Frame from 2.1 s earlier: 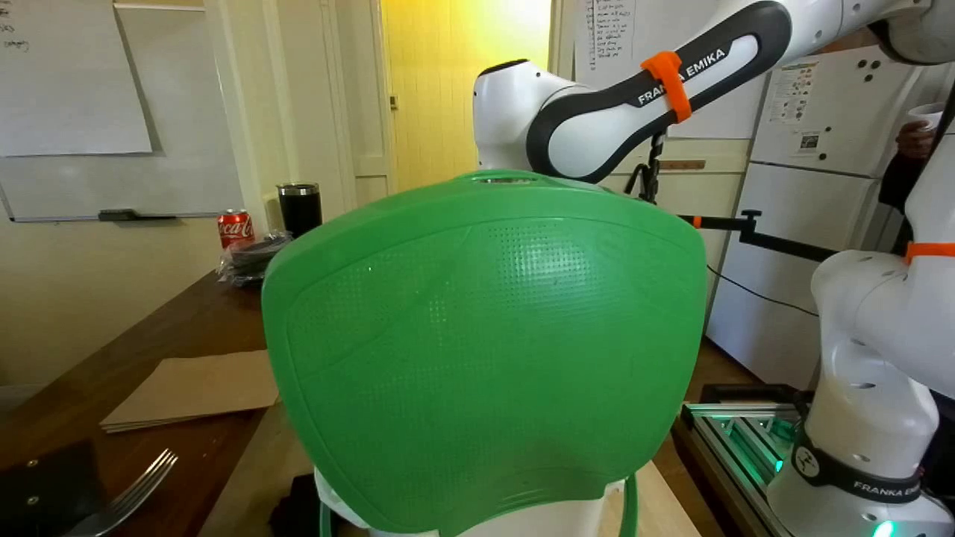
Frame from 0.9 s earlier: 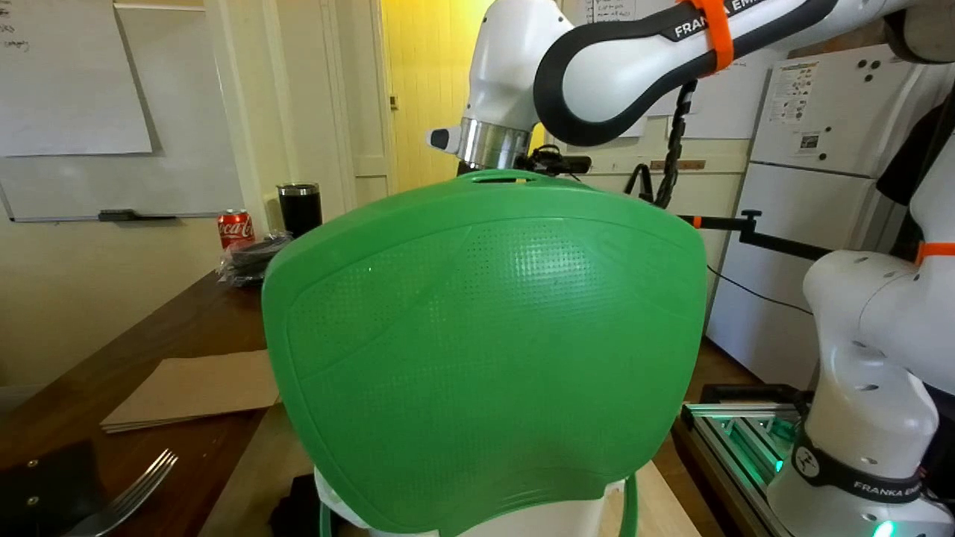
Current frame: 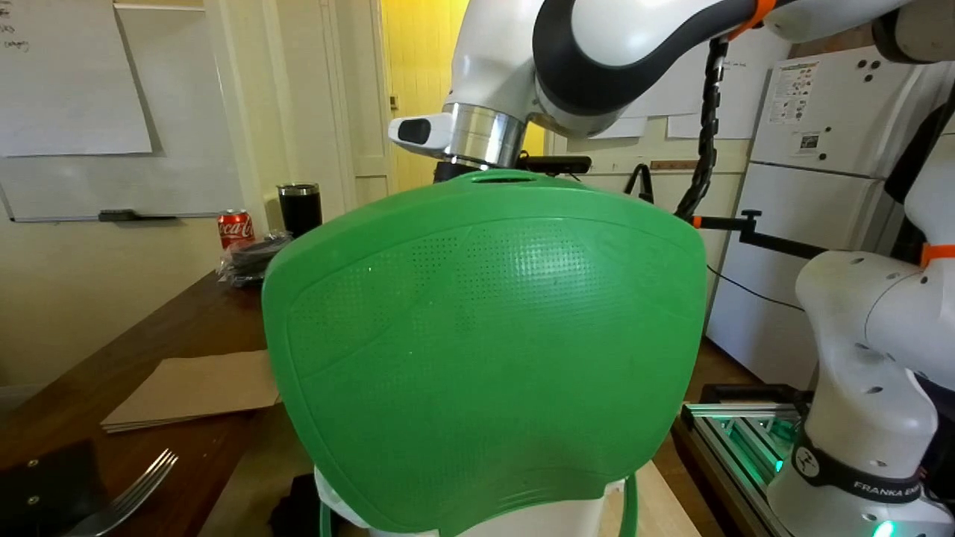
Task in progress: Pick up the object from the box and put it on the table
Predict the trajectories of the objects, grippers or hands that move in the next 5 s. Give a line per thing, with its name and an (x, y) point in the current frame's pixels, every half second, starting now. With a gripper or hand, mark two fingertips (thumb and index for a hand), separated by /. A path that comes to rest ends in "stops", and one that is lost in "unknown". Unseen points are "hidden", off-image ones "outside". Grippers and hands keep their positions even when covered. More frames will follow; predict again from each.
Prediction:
white box with green lid: (483, 385) (483, 385) (483, 385) (483, 385) (483, 385) (484, 385) (486, 385) (486, 394) (501, 398) (513, 404) (513, 404)
gripper: (421, 307)/(462, 335) (420, 300)/(461, 327) (424, 288)/(466, 318) (428, 296)/(476, 327) (446, 344)/(511, 372) (446, 359)/(514, 386) (449, 382)/(518, 411) (455, 415)/(521, 444) (439, 427)/(499, 464) (439, 443)/(504, 486) (457, 473)/(530, 515)

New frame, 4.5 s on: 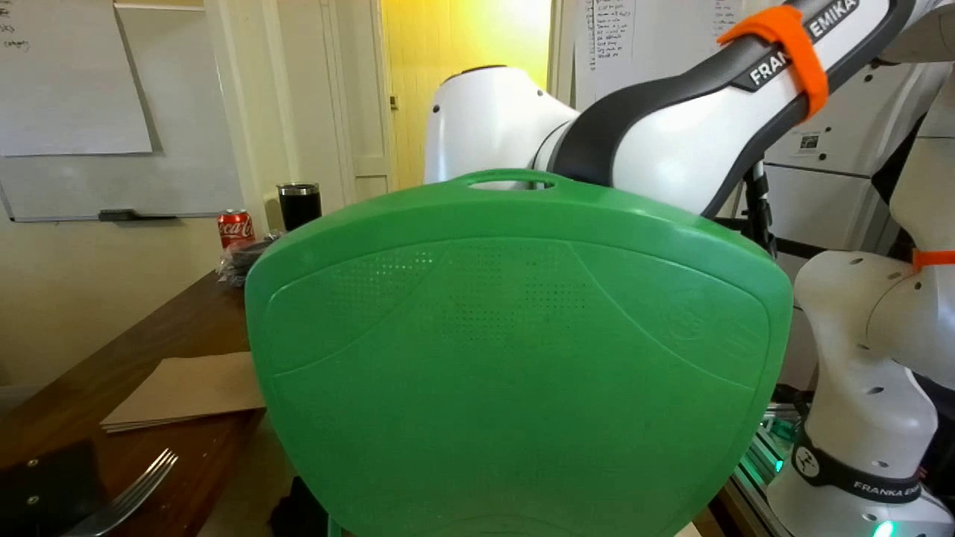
white box with green lid: (513, 404) (513, 404) (513, 404) (515, 403) (517, 401) (519, 399) (508, 394) (467, 389) (443, 386) stops
gripper: (441, 446)/(507, 488) (457, 474)/(530, 516) (457, 488)/(530, 530) (462, 491)/(533, 533) (468, 500)/(530, 536) (481, 511)/(506, 527) (478, 489)/(487, 496) (453, 446)/(461, 453) (413, 420)/(419, 428) (392, 395)/(398, 403) (382, 372)/(387, 380)

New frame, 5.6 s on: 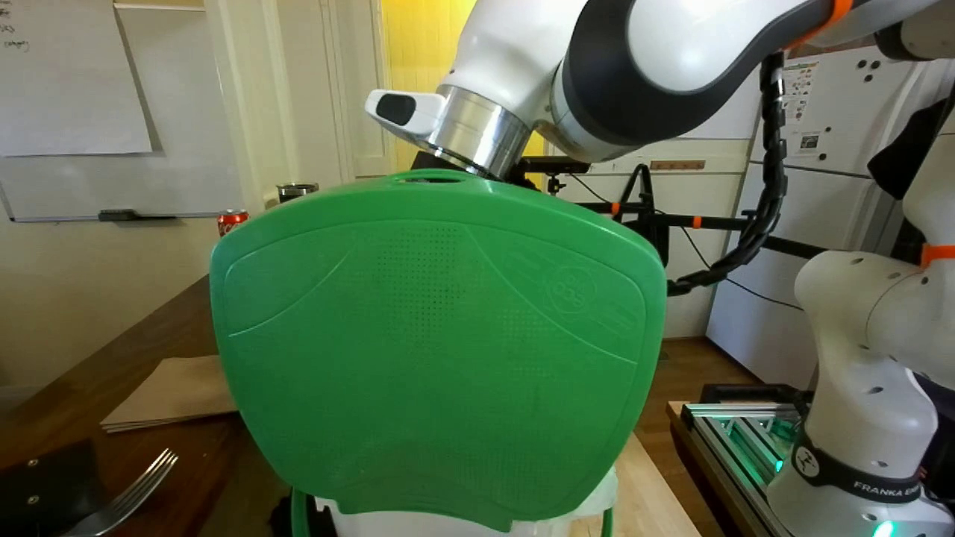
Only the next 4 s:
crumpled plastic packet: hidden (355, 221) (417, 176) (476, 188) hidden hidden hidden hidden hidden
human hand: outside outside outside (919, 88)/(928, 96) (888, 129)/(896, 140) (871, 146)/(877, 158) (874, 154)/(880, 164) (882, 144)/(891, 153) (891, 134)/(901, 142)
gripper: (375, 345)/(380, 353) (383, 278)/(387, 283) (439, 218)/(443, 220) (512, 229)/(516, 230) (552, 290)/(554, 293) (557, 320)/(558, 323) (537, 334)/(536, 338) (527, 332)/(520, 347) (525, 315)/(510, 338)

